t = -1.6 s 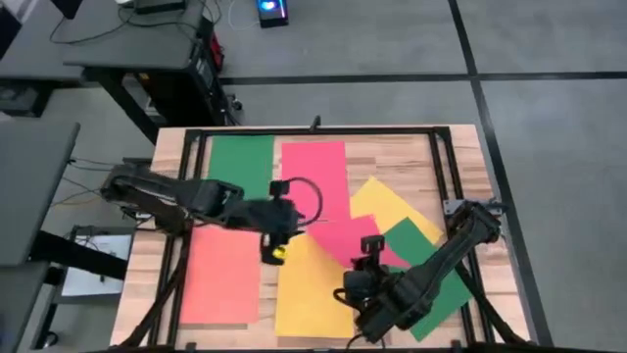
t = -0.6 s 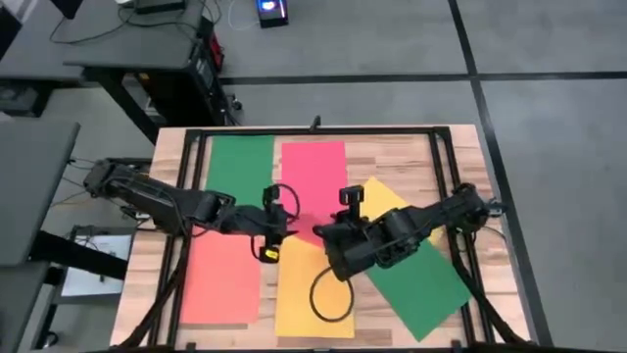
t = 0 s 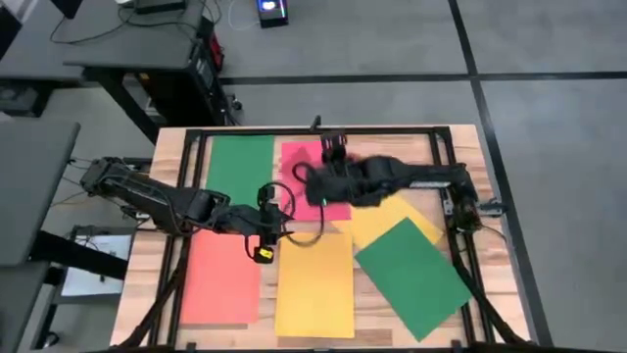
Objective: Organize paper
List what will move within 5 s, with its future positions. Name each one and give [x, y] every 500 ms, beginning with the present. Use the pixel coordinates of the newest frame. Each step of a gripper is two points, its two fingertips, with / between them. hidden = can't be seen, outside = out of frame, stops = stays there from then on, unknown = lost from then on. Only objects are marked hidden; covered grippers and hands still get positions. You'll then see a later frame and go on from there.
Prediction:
red paper sheet: [327, 178] [324, 166] [319, 160] [315, 171] [316, 176] [318, 180] stops
left gripper: [294, 218]/[294, 232] [281, 217]/[282, 230] [271, 215]/[272, 227] [270, 213]/[272, 226] [269, 212]/[271, 225] [270, 213]/[271, 226] [279, 211]/[279, 223] [284, 200]/[284, 212] [287, 197]/[287, 209] [292, 197]/[292, 209] [297, 200]/[297, 207]
right gripper: [306, 180]/[305, 183] [298, 182]/[298, 184] [292, 186]/[292, 189] [295, 200]/[295, 203] [297, 202]/[297, 205] [295, 206]/[295, 209] [292, 214]/[292, 217] [289, 212]/[289, 215] [288, 213]/[288, 216] [288, 215]/[288, 218] [289, 216]/[290, 223]

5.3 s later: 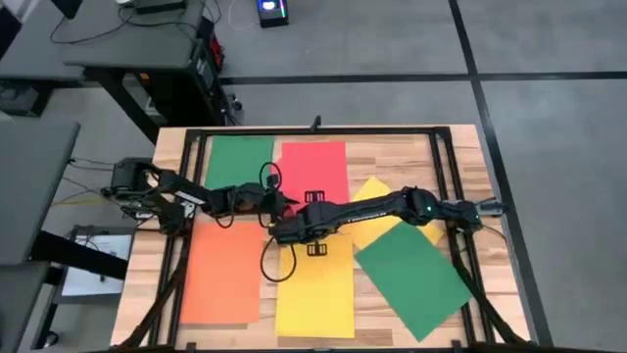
left gripper: [299, 202]/[298, 205] [299, 204]/[298, 207] [299, 207]/[298, 210] [300, 209]/[299, 211] [300, 209]/[299, 211] [300, 209]/[299, 211] [299, 205]/[298, 207] [293, 201]/[292, 206] [284, 194]/[283, 204] [282, 197]/[282, 207] [286, 201]/[286, 212]
right gripper: [290, 218]/[292, 231] [304, 222]/[305, 236] [332, 220]/[332, 233] [350, 216]/[348, 228] [348, 212]/[347, 222] [347, 211]/[346, 219] [344, 213]/[344, 217] [343, 211]/[343, 215] [342, 215]/[342, 218] [340, 215]/[340, 219] [339, 209]/[339, 213]

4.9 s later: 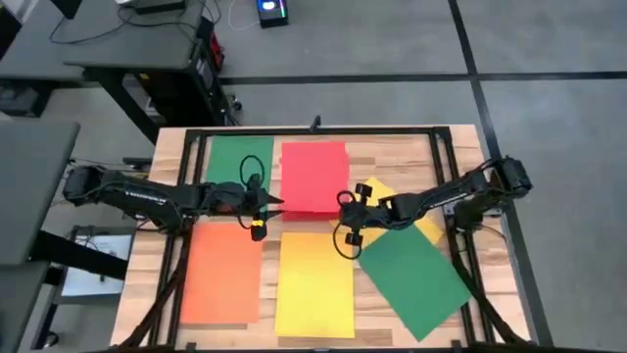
left gripper: [285, 201]/[285, 212] [288, 203]/[288, 213] [285, 205]/[285, 215] [285, 204]/[286, 213] [284, 198]/[286, 207] [283, 191]/[285, 200] stops
right gripper: [339, 208]/[339, 212] [337, 214]/[338, 219] [333, 222]/[336, 229] [332, 225]/[337, 234] [331, 224]/[336, 233] [331, 223]/[336, 231] stops

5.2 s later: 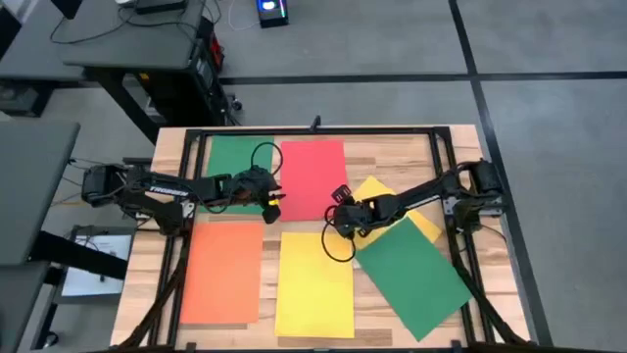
yellow paper sheet: [386, 226] [386, 226] [386, 226] [386, 226] [387, 225] [388, 225] [392, 223] [397, 222] [402, 220] stops
left gripper: [282, 187]/[285, 196] [282, 187]/[285, 196] [282, 188]/[285, 196] [279, 190]/[282, 198] [277, 190]/[281, 198] [276, 189]/[280, 197] [276, 189]/[280, 197] [276, 189]/[279, 197] [274, 191]/[278, 198] [270, 193]/[274, 200] [268, 195]/[272, 202]
right gripper: [332, 217]/[337, 226] [332, 218]/[337, 227] [332, 217]/[337, 226] [330, 214]/[334, 222] [342, 204]/[344, 213] [357, 192]/[358, 201] [359, 195]/[360, 203] [358, 201]/[359, 209] [365, 198]/[366, 205] [363, 197]/[363, 204] [357, 197]/[357, 205]

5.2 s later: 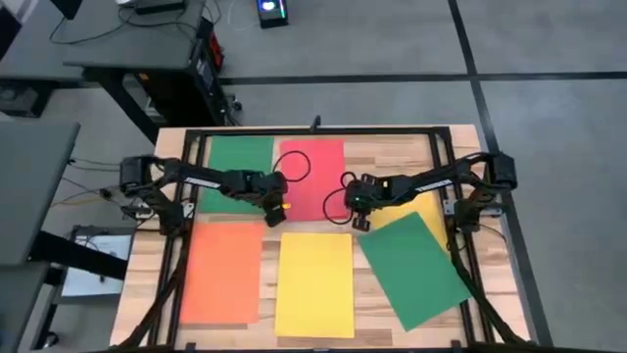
right gripper: [356, 197]/[355, 205] [354, 199]/[353, 207] [353, 199]/[352, 207] [352, 200]/[352, 207] [342, 210]/[342, 218] [337, 216]/[337, 224] [334, 216]/[334, 224] [334, 212]/[334, 220] [333, 209]/[333, 217] stops

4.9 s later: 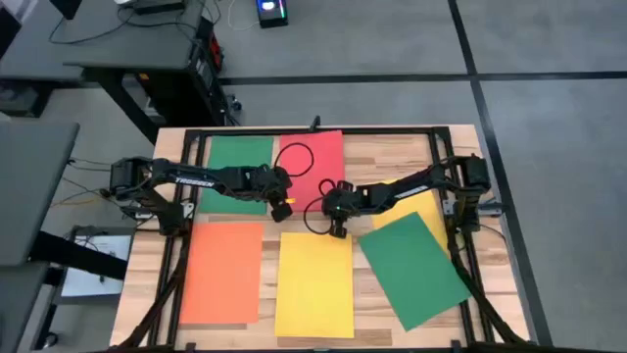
left gripper: [277, 194]/[280, 201] [277, 194]/[280, 201] [277, 194]/[280, 201] [275, 194]/[279, 201] [271, 193]/[275, 200] [273, 192]/[277, 199] [274, 192]/[278, 199] [274, 192]/[278, 199] [276, 190]/[280, 197] [288, 189]/[292, 196] [304, 191]/[308, 198]
right gripper: [332, 205]/[332, 213] [334, 207]/[334, 215] [344, 208]/[344, 216] [352, 203]/[352, 211] [356, 191]/[354, 199] [353, 191]/[351, 199] [352, 191]/[350, 199] [352, 191]/[350, 199] [357, 190]/[355, 198] [370, 204]/[369, 212] [382, 226]/[381, 234]

